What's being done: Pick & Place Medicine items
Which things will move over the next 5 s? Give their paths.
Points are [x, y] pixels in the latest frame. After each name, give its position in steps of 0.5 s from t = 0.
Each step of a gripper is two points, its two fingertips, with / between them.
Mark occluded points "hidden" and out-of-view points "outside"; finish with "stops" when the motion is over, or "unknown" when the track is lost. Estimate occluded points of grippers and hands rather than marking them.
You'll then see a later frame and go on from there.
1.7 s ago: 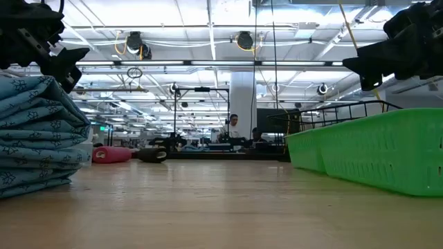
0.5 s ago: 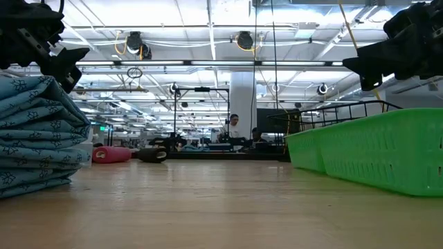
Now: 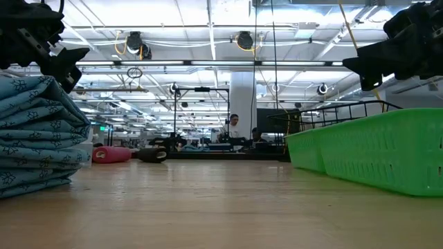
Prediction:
folded blue patterned cloth: [36, 136] [36, 136] [36, 136] [36, 136] [36, 136] [36, 136] [36, 136] [36, 136] [36, 136] [36, 136] [46, 139]
robot's left gripper: [88, 51]/[60, 16] [88, 51]/[60, 16] [88, 50]/[60, 16] [88, 51]/[60, 16] [88, 51]/[61, 16] [100, 49]/[80, 18] [107, 49]/[92, 24] [108, 48]/[95, 20] outside outside outside

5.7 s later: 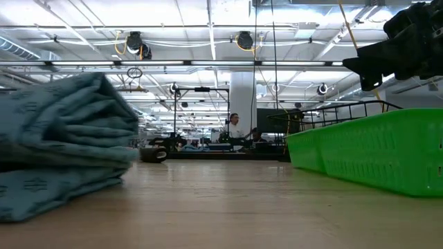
folded blue patterned cloth: [64, 144] [79, 142] [89, 141] hidden hidden hidden hidden hidden hidden hidden hidden
robot's right gripper: [353, 73]/[342, 80] [353, 73]/[342, 80] [353, 73]/[342, 81] [353, 74]/[342, 81] [353, 74]/[342, 81] [351, 55]/[341, 68] [356, 20]/[343, 36] outside outside outside outside

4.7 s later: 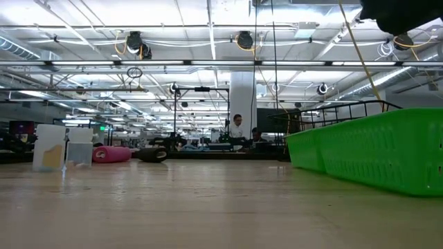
folded blue patterned cloth: hidden hidden hidden hidden hidden hidden hidden hidden [252, 3] [270, 8] [290, 27]
robot's left gripper: outside outside outside outside outside outside outside outside outside outside [130, 36]/[133, 18]
robot's right gripper: outside outside outside outside outside outside outside outside outside outside [293, 21]/[293, 21]

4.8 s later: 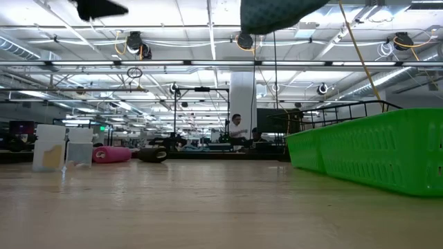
folded blue patterned cloth: [280, 12] [302, 49] [311, 89] [318, 112] [327, 116] [334, 117] [334, 118] [339, 120] stops
robot's left gripper: [132, 17]/outside [120, 43]/[121, 25] [119, 43]/[121, 25] [119, 40]/[120, 28] [119, 41]/[121, 28] [119, 41]/[120, 28] [119, 41]/[121, 28] [119, 41]/[121, 27] [119, 41]/[121, 27] stops
robot's right gripper: outside [303, 49]/[304, 49] [312, 89]/[314, 89] [314, 106]/[315, 107] [315, 108]/[322, 113] [312, 103]/[323, 109] [318, 94]/[330, 100] [325, 77]/[336, 84] [316, 55]/[324, 63] [327, 90]/[327, 90] [345, 132]/[345, 132]

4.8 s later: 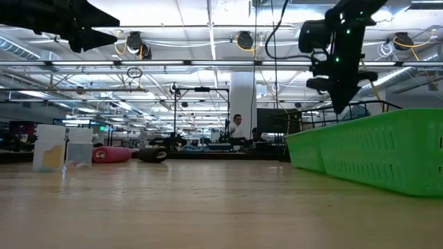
robot's left gripper: [120, 40]/[121, 24] [120, 40]/[121, 24] [120, 40]/[121, 24] [120, 40]/[121, 24] [120, 40]/[121, 24] [120, 40]/[121, 24] [120, 40]/[121, 24] [120, 40]/[121, 15] [125, 58]/[130, 30] [95, 103]/[117, 96] [76, 129]/[98, 136]
robot's right gripper: [339, 119]/[339, 119] [352, 139]/[352, 139] [348, 118]/[348, 118] [365, 144]/[365, 144] [336, 111]/[336, 111] [281, 52]/[281, 52] [305, 44]/[305, 44] [318, 46]/[318, 46] stops

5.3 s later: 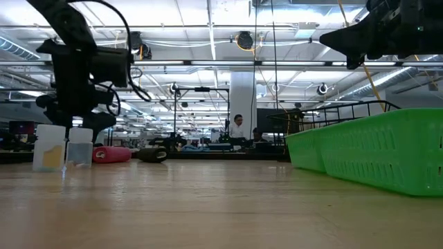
tan bandage roll: hidden hidden hidden [120, 111] [164, 84] [213, 58] [230, 33] [228, 40] [227, 47] [234, 37] [242, 23]
robot's left gripper: [70, 140]/[88, 151] [77, 149]/[92, 157] [60, 159]/[72, 166] [80, 134]/[83, 135] [157, 85]/[159, 82] [199, 65]/[199, 60] [207, 53]/[207, 49] [207, 54]/[207, 49] [200, 42]/[200, 28] [195, 21]/[195, 5] [218, 33]/[219, 20]
robot's right gripper: [318, 47]/[318, 47] [318, 47]/[318, 47] [318, 47]/[318, 47] [318, 47]/[318, 47] [316, 46]/[316, 46] [299, 46]/[297, 50] [254, 38]/[249, 48] [243, 49]/[241, 53] [244, 54]/[243, 55] [244, 56]/[243, 57] [243, 60]/[243, 61]

